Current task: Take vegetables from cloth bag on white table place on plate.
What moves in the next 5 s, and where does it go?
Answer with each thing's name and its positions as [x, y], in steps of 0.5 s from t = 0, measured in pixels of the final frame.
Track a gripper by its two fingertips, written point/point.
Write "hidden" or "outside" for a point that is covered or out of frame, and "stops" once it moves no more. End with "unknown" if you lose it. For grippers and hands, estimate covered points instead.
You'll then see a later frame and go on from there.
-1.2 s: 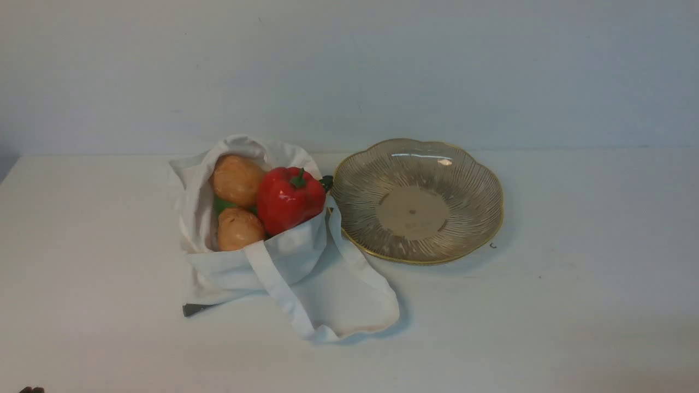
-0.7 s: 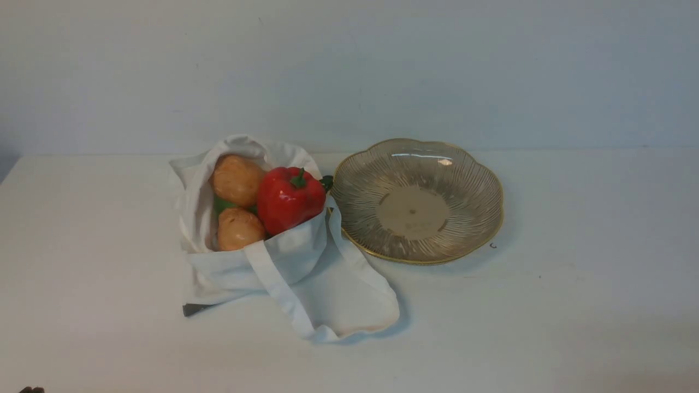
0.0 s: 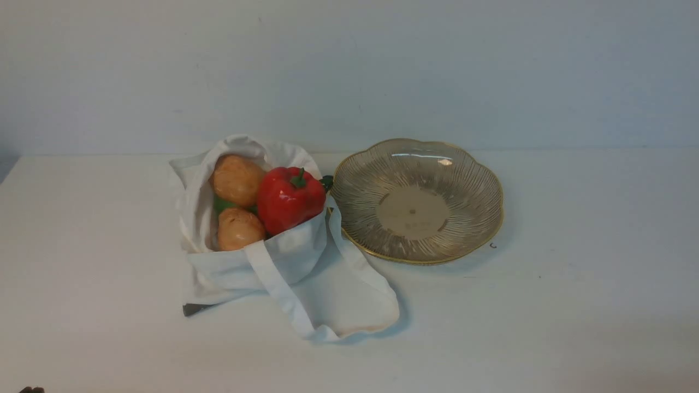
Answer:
red bell pepper: [291, 201] [291, 201] [291, 201] [291, 201] [291, 201] [291, 201] [291, 201] [295, 175] [371, 135] [429, 171] [420, 169]
robot's left gripper: outside outside outside [71, 301]/[71, 301] [175, 257]/[175, 257] [265, 204]/[287, 209] [265, 183]/[311, 210] [279, 182]/[305, 197] [336, 80]/[368, 87] [416, 163]/[446, 165] [418, 146]/[469, 146]

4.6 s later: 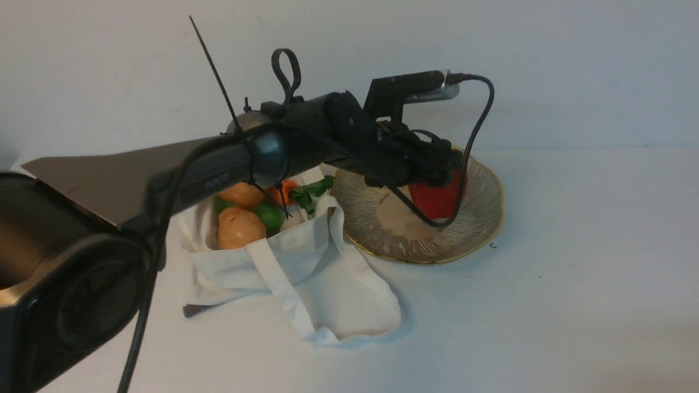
red bell pepper: [438, 184] [415, 165] [419, 181] [423, 198] [425, 204] stops
robot's left gripper: [415, 172]/[453, 172] [424, 101]/[471, 103] [176, 60]/[176, 60] [123, 337]/[123, 337] [135, 354]/[135, 354] [112, 350]/[112, 350] [43, 392]/[43, 392] outside outside stops

